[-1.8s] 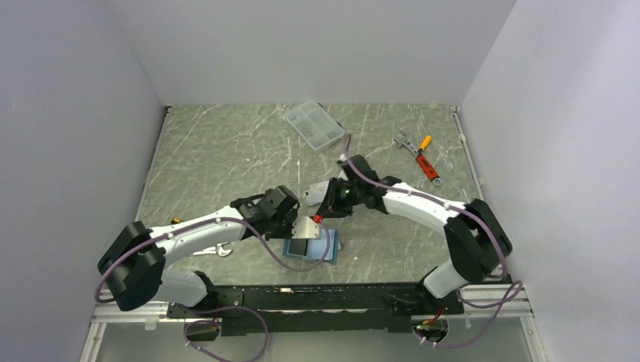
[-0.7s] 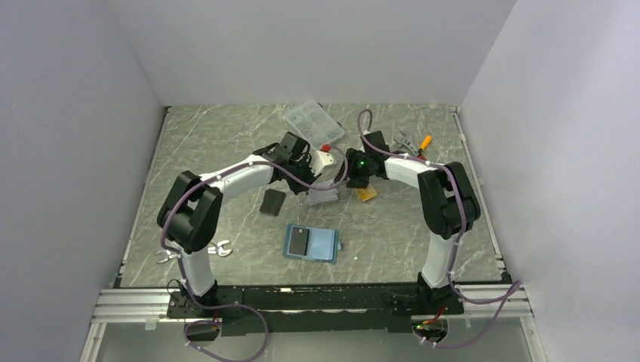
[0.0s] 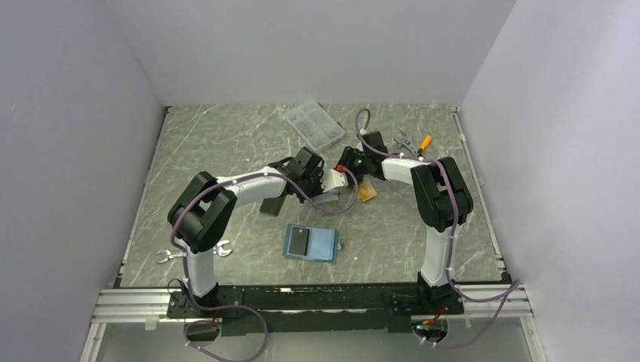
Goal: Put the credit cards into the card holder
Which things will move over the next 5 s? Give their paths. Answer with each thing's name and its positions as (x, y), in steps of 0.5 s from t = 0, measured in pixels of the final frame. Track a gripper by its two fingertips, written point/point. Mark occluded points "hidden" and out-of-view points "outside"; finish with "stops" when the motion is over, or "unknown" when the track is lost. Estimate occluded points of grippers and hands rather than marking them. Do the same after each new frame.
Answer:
silver credit card: (321, 193) (321, 193) (321, 193) (321, 193) (321, 191) (317, 194) (309, 205) (309, 203) (311, 198) (311, 188) (311, 177)
robot's left gripper: (313, 193)/(313, 194) (314, 193)/(314, 193) (314, 193)/(314, 193) (314, 193)/(314, 193) (304, 180)/(306, 188) (300, 168)/(304, 189) (299, 187)/(298, 207) (299, 201)/(298, 211) (303, 205)/(303, 205) (302, 193)/(302, 193) (304, 188)/(304, 188)
robot's right gripper: (330, 177)/(338, 181) (330, 180)/(335, 183) (334, 183)/(337, 185) (335, 181)/(336, 181) (335, 182)/(335, 182) (323, 181)/(324, 181) (310, 193)/(310, 193) (309, 188)/(309, 187) (309, 187)/(314, 182) (319, 186)/(324, 181) (310, 183)/(312, 180)

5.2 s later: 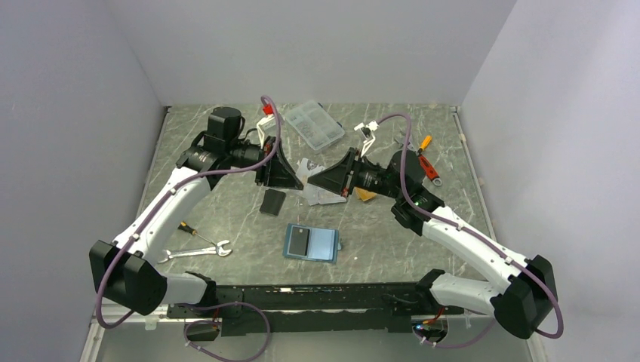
silver credit card: (311, 172) (303, 177) (315, 203) (328, 233) (336, 248) (337, 247) stops
robot's left gripper: (303, 186)/(303, 187) (303, 184)/(301, 190) (298, 185)/(297, 193) (296, 222)/(298, 231) (296, 235)/(296, 243) stops
robot's right gripper: (309, 178)/(309, 178) (301, 184)/(302, 184) (315, 196)/(315, 196) (333, 240)/(333, 240) (338, 246)/(338, 246) (340, 244)/(340, 244) stops

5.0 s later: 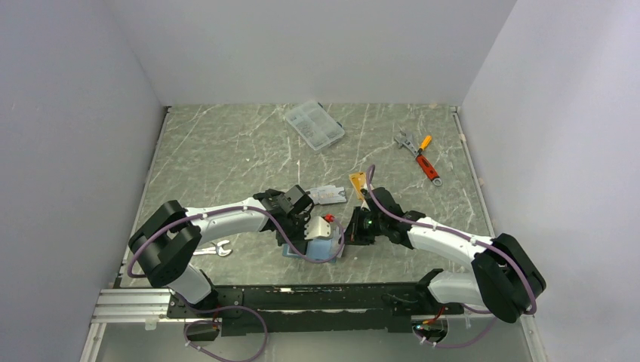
silver credit card: (338, 243) (337, 244) (339, 244) (339, 244) (338, 244) (338, 243) (337, 243) (335, 245) (332, 244) (328, 244) (324, 239)
robot's right gripper: (340, 240)/(341, 241) (339, 241)/(340, 241) (342, 241)/(342, 241) (342, 241)/(342, 241) (341, 241)/(341, 241) (342, 240)/(342, 240) (341, 241)/(341, 241) (338, 242)/(338, 242) (334, 240)/(334, 240) (327, 243)/(327, 243) (320, 239)/(320, 239)

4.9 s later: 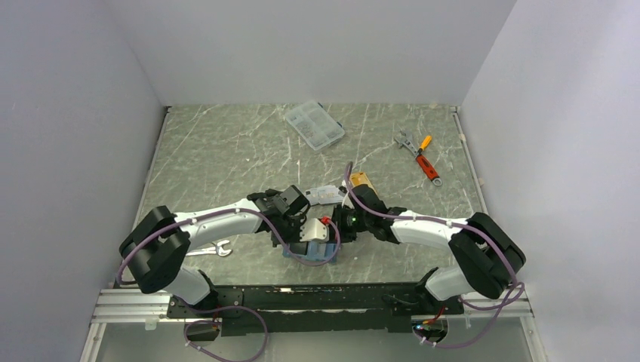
silver credit card: (324, 240) (320, 234) (309, 238) (305, 243) (302, 244) stops

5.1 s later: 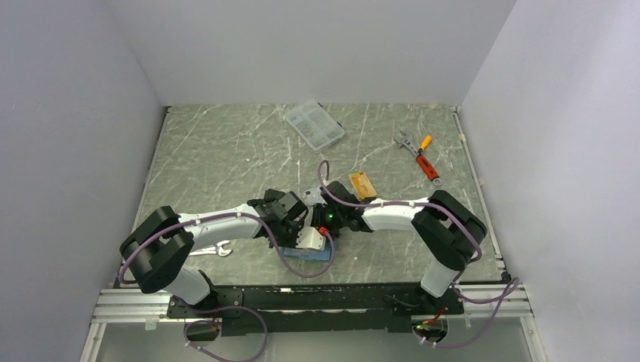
robot's left gripper: (286, 241)/(286, 241) (286, 241)/(286, 241) (287, 241)/(287, 241) (285, 240)/(285, 240) (285, 226)/(285, 228) (314, 181)/(315, 189) (329, 133)/(341, 158) (326, 144)/(339, 164) (340, 158)/(350, 176) (342, 163)/(350, 181) (342, 168)/(349, 184)
robot's right gripper: (306, 240)/(310, 241) (304, 242)/(310, 243) (310, 247)/(310, 247) (305, 247)/(305, 247) (324, 211)/(332, 213) (371, 168)/(387, 175) (372, 167)/(388, 175) (369, 171)/(383, 178) (363, 178)/(376, 185) (358, 186)/(368, 192) (362, 187)/(372, 193)

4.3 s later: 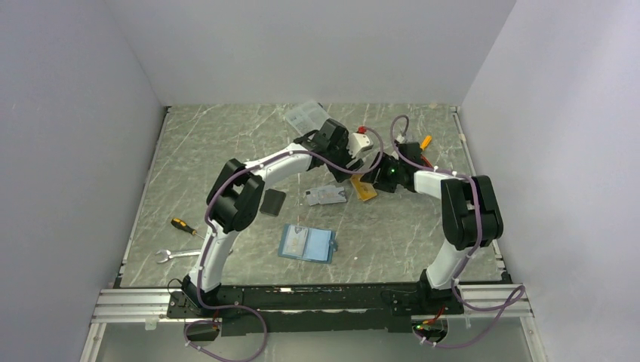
gold credit card: (363, 186) (362, 186) (360, 187) (361, 187) (363, 187) (365, 187) (366, 187) (367, 184) (366, 178) (360, 173) (358, 175)
robot's left gripper: (341, 160)/(351, 177) (341, 166)/(349, 183) (344, 169)/(351, 186) (347, 169)/(354, 186) (355, 170)/(360, 187) (354, 170)/(359, 187) (352, 171)/(356, 186) (341, 157)/(353, 175) (343, 177)/(354, 181) (352, 177)/(356, 177) (353, 173)/(354, 172)
robot's right gripper: (361, 180)/(372, 186) (358, 188)/(369, 193) (363, 187)/(372, 193) (362, 187)/(370, 192) (365, 188)/(372, 193) (371, 191)/(372, 192) (374, 192)/(375, 193) (376, 190)/(376, 191) (372, 181)/(372, 181) (367, 176)/(367, 176) (362, 180)/(362, 180)

